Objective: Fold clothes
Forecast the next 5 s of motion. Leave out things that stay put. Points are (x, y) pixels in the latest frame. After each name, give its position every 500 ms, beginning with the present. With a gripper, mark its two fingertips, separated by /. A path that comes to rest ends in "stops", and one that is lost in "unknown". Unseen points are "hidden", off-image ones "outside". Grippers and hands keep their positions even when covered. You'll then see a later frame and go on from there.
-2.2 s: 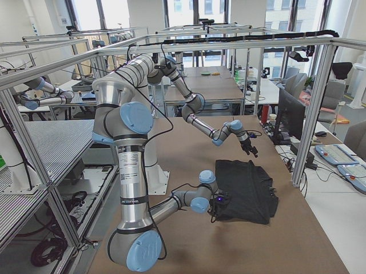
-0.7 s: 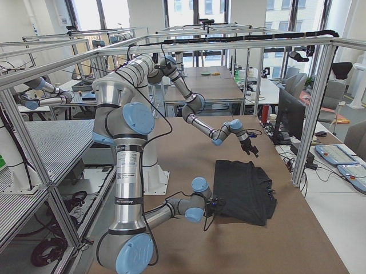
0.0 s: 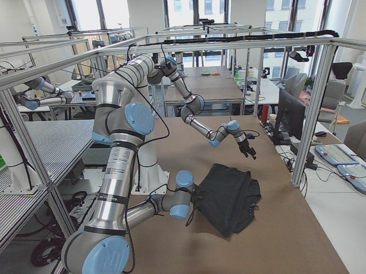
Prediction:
black T-shirt: (228, 198) (216, 200) (210, 200) (210, 200) (210, 200) (210, 200) (211, 200) (219, 195) (227, 191) (233, 188) (234, 189)
left gripper: (197, 207)/(196, 206) (181, 213)/(179, 213) (173, 216)/(172, 216) (174, 216)/(172, 216) (174, 216)/(172, 216) (174, 217)/(172, 216) (174, 217)/(172, 217) (181, 211)/(179, 211) (187, 205)/(186, 205) (194, 198)/(191, 197) (199, 189)/(194, 187)
right gripper: (254, 159)/(256, 154) (246, 163)/(247, 157) (235, 165)/(236, 160) (222, 166)/(224, 162) (211, 167)/(213, 163) (213, 166)/(215, 164) (215, 166)/(216, 164) (230, 164)/(231, 162) (245, 161)/(246, 160) (256, 161)/(257, 158) (261, 162)/(262, 159)

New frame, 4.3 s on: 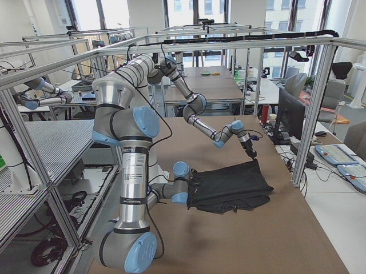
black T-shirt: (232, 188) (233, 189) (234, 190) (234, 190) (234, 190) (234, 190) (234, 190) (234, 190) (234, 190) (229, 195) (227, 197)
left gripper: (192, 201)/(190, 201) (197, 192)/(193, 191) (202, 183)/(196, 181) (202, 181)/(196, 180) (198, 184)/(195, 184) (198, 186)/(195, 188) (199, 188)/(197, 190) (201, 188)/(199, 190) (202, 188)/(200, 190) (193, 198)/(191, 199) (190, 202)/(188, 203)
right gripper: (254, 160)/(255, 158) (259, 162)/(260, 159) (264, 164)/(265, 159) (265, 163)/(266, 158) (264, 162)/(264, 156) (262, 161)/(262, 155) stops

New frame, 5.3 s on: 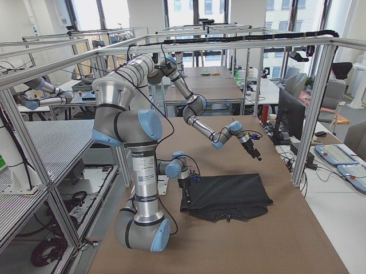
left gripper: (190, 203)/(188, 204) (205, 205)/(203, 206) (220, 207)/(218, 208) (232, 212)/(229, 212) (240, 219)/(235, 220) (236, 219)/(230, 220) (216, 212)/(211, 211) (204, 212)/(198, 211) (196, 219)/(190, 218) (193, 222)/(187, 220) (192, 221)/(187, 220)

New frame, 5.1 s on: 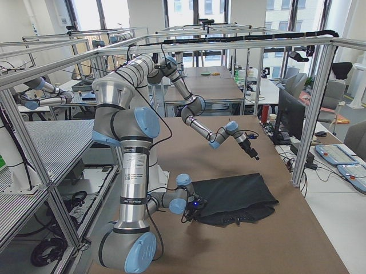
left gripper: (192, 221)/(187, 220) (190, 214)/(186, 213) (188, 207)/(185, 206) (185, 200)/(184, 199) stops
right gripper: (257, 160)/(257, 155) (246, 159)/(248, 155) (235, 157)/(238, 155) (223, 155)/(228, 154) (202, 163)/(206, 161) (185, 171)/(187, 168) (184, 173)/(187, 171) (185, 174)/(187, 172) stops

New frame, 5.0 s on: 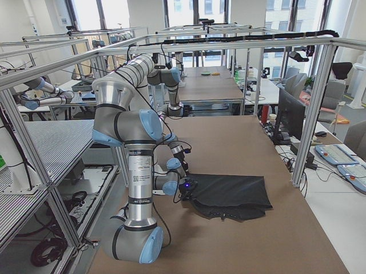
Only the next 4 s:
black T-shirt: (230, 195) (231, 195) (235, 195) (238, 195) (242, 196) (244, 196) stops
left gripper: (185, 200)/(184, 200) (184, 197)/(183, 197) (205, 190)/(203, 189) (225, 185)/(224, 184) (244, 192)/(242, 191) (258, 201)/(255, 200) (271, 209)/(268, 208) (295, 234)/(290, 235) (323, 267)/(318, 273)
right gripper: (187, 175)/(189, 174) (189, 169)/(191, 168) (211, 164)/(213, 162) (232, 160)/(234, 158) (247, 166)/(249, 165) (254, 164)/(256, 162) (261, 161)/(262, 158) (257, 149)/(259, 145) (247, 130)/(249, 127)

